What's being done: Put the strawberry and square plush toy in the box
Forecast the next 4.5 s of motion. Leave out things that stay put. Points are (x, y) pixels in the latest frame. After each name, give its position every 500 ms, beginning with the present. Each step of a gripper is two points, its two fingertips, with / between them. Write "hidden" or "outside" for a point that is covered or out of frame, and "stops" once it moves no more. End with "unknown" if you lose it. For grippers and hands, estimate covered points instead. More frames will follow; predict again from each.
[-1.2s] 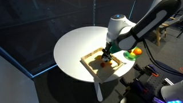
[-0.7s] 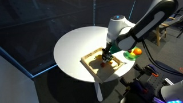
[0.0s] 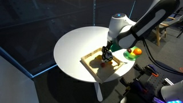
black and white plush cube: (107, 58) (106, 61) stops
gripper: (113, 52)/(105, 54) (113, 49)/(105, 51) (115, 48)/(107, 50) (119, 48)/(110, 50) (123, 47)/(114, 50) (128, 46)/(119, 50) (131, 43)/(122, 47) (133, 41)/(124, 45) (137, 40)/(128, 44) unknown

